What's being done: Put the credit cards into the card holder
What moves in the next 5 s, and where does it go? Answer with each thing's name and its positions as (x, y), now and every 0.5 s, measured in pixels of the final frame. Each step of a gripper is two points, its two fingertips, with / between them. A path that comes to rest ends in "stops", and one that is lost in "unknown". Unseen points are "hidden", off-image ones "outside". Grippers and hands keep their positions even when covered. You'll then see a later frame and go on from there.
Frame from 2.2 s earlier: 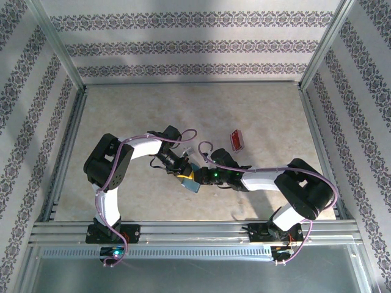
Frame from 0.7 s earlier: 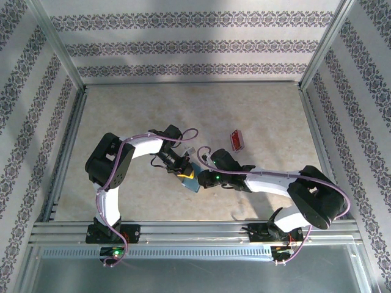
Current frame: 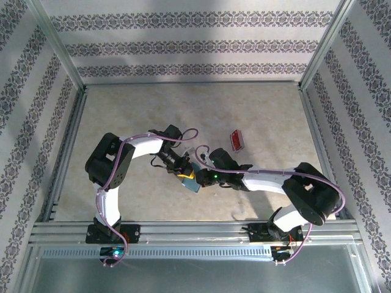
robot's left gripper: (191, 178)/(192, 178) (191, 178)/(192, 178) (191, 178)/(192, 178) (191, 178)/(192, 178) (190, 178)/(191, 178) (189, 177)/(190, 177) (188, 177)/(189, 177) (184, 177)/(190, 176) (182, 173)/(183, 173) (177, 170)/(185, 171) (174, 165)/(183, 168)
robot's right gripper: (196, 178)/(196, 178) (198, 180)/(199, 180) (197, 180)/(198, 180) (198, 180)/(198, 180) (197, 179)/(197, 179) (195, 179)/(195, 179) (193, 178)/(193, 178) (192, 177)/(192, 177) (190, 173)/(190, 173) (191, 170)/(193, 171) (197, 165)/(202, 165)

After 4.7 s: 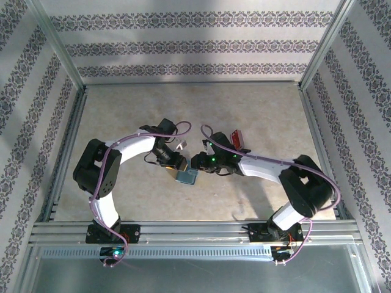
teal card holder: (188, 172) (188, 172) (188, 172) (190, 172) (191, 173) (192, 173) (193, 173) (194, 174) (193, 170) (190, 154) (191, 153)
robot's left gripper: (176, 169)/(184, 170) (172, 164)/(181, 166) (180, 169)/(180, 169) (182, 170)/(183, 170) (178, 173)/(182, 173) (184, 174)/(186, 173) (185, 175)/(188, 175) (190, 177)/(192, 177) (184, 169)/(191, 168) (186, 154)/(189, 153) (188, 154)/(188, 154)
robot's right gripper: (192, 165)/(196, 167) (197, 168)/(201, 167) (190, 168)/(194, 167) (191, 170)/(195, 168) (203, 175)/(208, 176) (197, 175)/(203, 178) (200, 178)/(207, 181) (201, 179)/(206, 182) (199, 175)/(200, 175) (196, 157)/(196, 157) (197, 156)/(199, 157)

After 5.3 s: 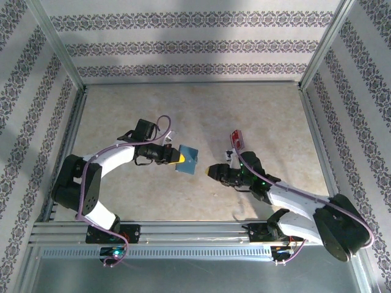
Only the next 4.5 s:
teal card holder: (187, 159) (186, 171) (186, 173) (186, 173) (186, 173) (185, 172) stops
robot's left gripper: (183, 161)/(184, 161) (183, 174)/(183, 174) (183, 173)/(184, 173) (184, 173)/(184, 173) (183, 173)/(184, 173) (183, 173)/(183, 173) (167, 162)/(182, 165) (136, 138)/(154, 142) (126, 140)/(145, 143) (120, 137)/(140, 139)
robot's right gripper: (206, 171)/(210, 174) (204, 170)/(207, 171) (192, 171)/(195, 172) (190, 173)/(192, 173) (190, 173)/(192, 174) (188, 173)/(190, 173) (204, 154)/(217, 155) (237, 140)/(258, 141) (257, 142)/(279, 144) (260, 140)/(281, 142)

